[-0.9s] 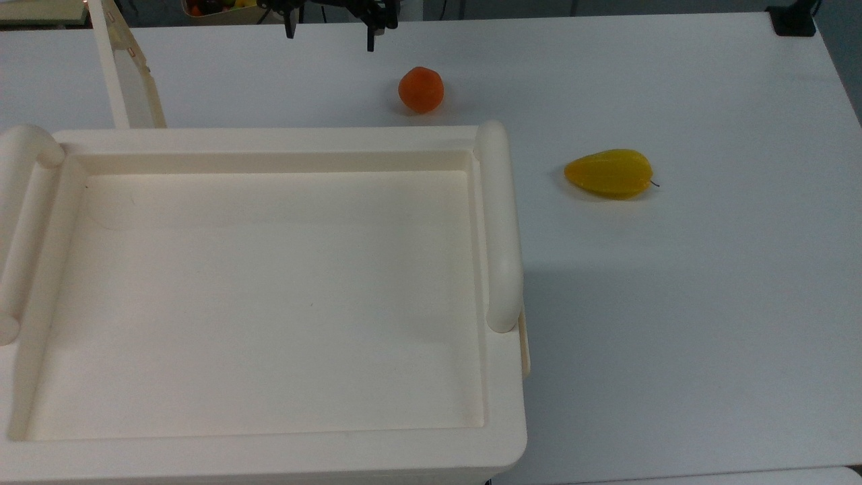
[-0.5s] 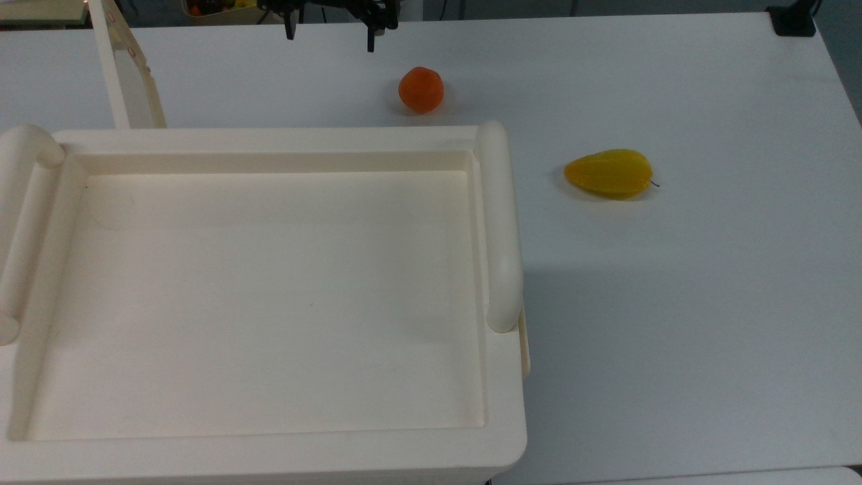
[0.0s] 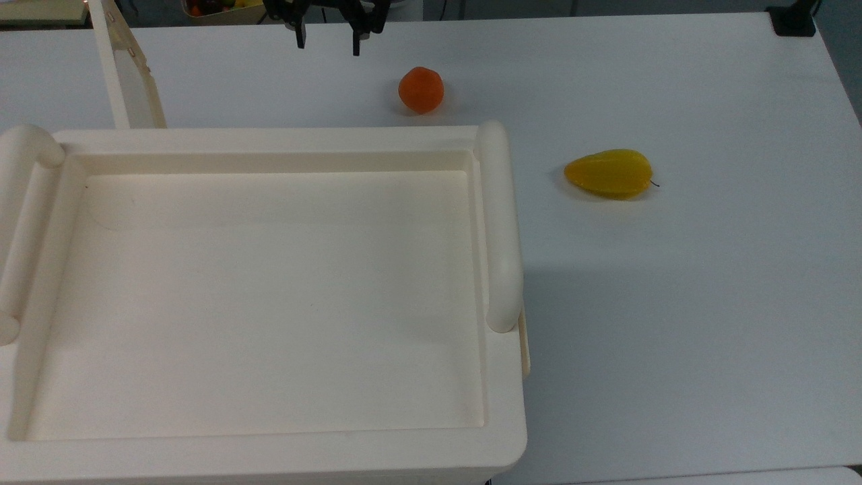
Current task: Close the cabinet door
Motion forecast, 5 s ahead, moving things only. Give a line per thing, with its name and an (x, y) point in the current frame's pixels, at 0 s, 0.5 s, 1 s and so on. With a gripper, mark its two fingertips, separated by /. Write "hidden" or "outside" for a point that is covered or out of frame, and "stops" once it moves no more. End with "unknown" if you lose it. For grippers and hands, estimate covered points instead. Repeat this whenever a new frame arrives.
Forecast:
cream cabinet door: (136, 102) (136, 102) (136, 102) (136, 102) (136, 102) (139, 102) (165, 100) (232, 109) (285, 145) hidden hidden
gripper: (304, 46)/(357, 53) (329, 53)/(329, 53) (298, 41)/(299, 41) (224, 3)/(225, 3) (62, 0)/(63, 1) (35, 36)/(36, 36) (106, 59)/(106, 60) (206, 75)/(207, 75) (284, 104)/(285, 104) (292, 167)/(293, 167) (286, 174)/(287, 174)

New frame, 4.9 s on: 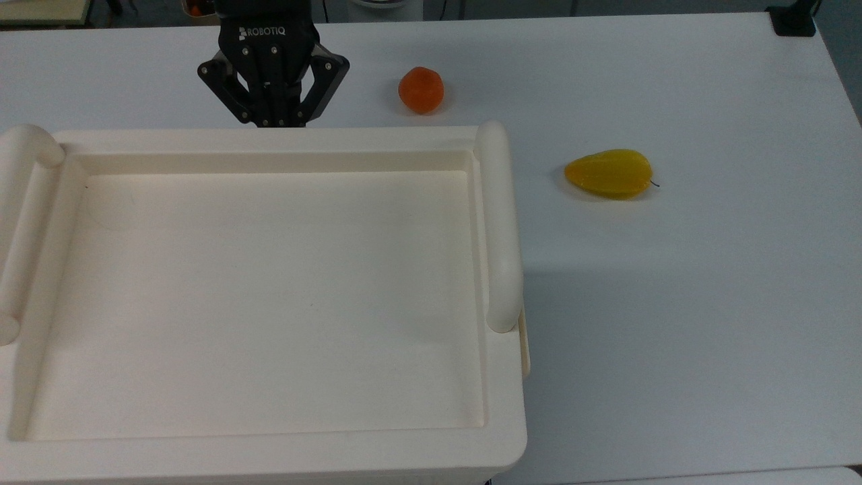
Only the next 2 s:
gripper: (287, 172)/(288, 172) (286, 176)/(287, 176) (312, 172)/(313, 172) (353, 76)/(354, 76) (345, 45)/(358, 45)

